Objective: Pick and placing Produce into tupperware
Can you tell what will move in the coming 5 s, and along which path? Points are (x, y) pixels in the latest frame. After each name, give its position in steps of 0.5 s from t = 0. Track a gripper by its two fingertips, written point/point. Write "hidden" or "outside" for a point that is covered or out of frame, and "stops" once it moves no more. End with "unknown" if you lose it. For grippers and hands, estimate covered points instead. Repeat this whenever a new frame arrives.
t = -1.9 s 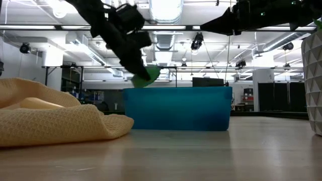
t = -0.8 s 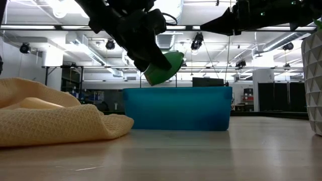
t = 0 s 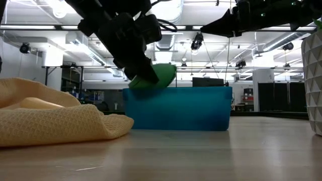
green toy cucumber: (153, 77) (149, 83) hidden hidden hidden hidden hidden hidden hidden hidden hidden
robot's left gripper: (165, 77)/(162, 70) (160, 85)/(157, 79) (162, 84)/(158, 75) (169, 62)/(165, 56) (158, 45)/(161, 50) (154, 70)/(154, 74) (152, 95)/(151, 100) (152, 106)/(150, 112) (152, 106)/(150, 112) stops

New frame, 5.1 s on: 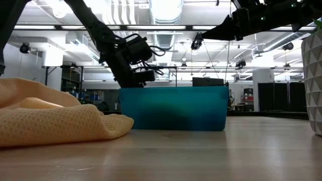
robot's left gripper: (151, 107)/(150, 110) (151, 108)/(151, 111) (151, 115)/(151, 115) (151, 113)/(151, 113) (152, 111)/(152, 111) (154, 108)/(154, 108) (152, 107)/(152, 108) (147, 109)/(145, 113) (147, 110)/(146, 114) (147, 114)/(147, 115) (147, 113)/(147, 113)

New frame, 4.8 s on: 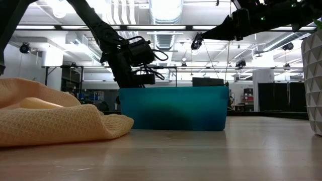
dark cherry with stem: hidden hidden (161, 81) (170, 71) (174, 65) (175, 87) (176, 89) hidden hidden hidden hidden
robot's left gripper: (147, 114)/(147, 114) (149, 103)/(149, 103) (165, 76)/(165, 76) (174, 64)/(174, 64) (178, 56)/(178, 56) (180, 76)/(180, 76) (183, 79)/(183, 79) (183, 80)/(182, 78) (177, 49)/(177, 47) (144, 63)/(154, 64) (135, 74)/(151, 69)

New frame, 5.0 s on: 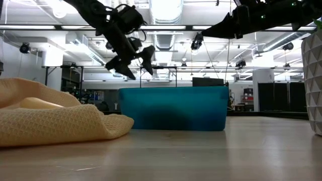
robot's left gripper: (135, 74)/(151, 69) (138, 93)/(155, 89) (139, 105)/(155, 102) (139, 105)/(154, 104) (143, 104)/(154, 107) (143, 108)/(153, 113) (144, 108)/(152, 114) (145, 109)/(150, 113) (144, 109)/(149, 113) (145, 107)/(150, 111) (150, 100)/(155, 102)

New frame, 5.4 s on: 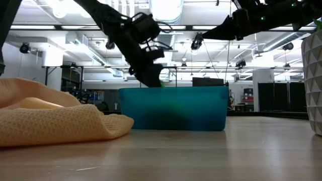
green toy pepper: (157, 88) (166, 76) (174, 63) (184, 71) (186, 84) (187, 92) hidden hidden hidden hidden hidden
robot's left gripper: (158, 85)/(162, 87) (168, 69)/(172, 69) (175, 60)/(178, 59) (186, 68)/(189, 67) (193, 77)/(196, 75) (193, 84)/(197, 83) (194, 78)/(196, 77) (166, 48)/(162, 42) (124, 26)/(114, 14) (85, 62)/(64, 49) (67, 95)/(39, 95)

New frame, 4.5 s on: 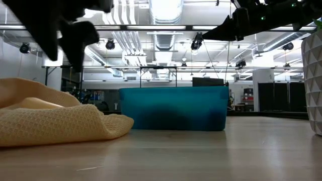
yellow toy corn: (44, 108) (45, 109) (45, 109) (45, 110) (46, 112) (48, 111) (52, 105) (99, 85) (147, 66) (175, 73) (190, 78)
robot's left gripper: (85, 62)/(64, 49) (67, 95)/(39, 95) (64, 108)/(34, 112) (63, 109)/(42, 112) (63, 117)/(44, 120) (57, 120)/(42, 123) (60, 111)/(46, 113) (93, 69)/(86, 68) (151, 58)/(148, 59) (177, 66)/(174, 67) (195, 76)/(192, 78)

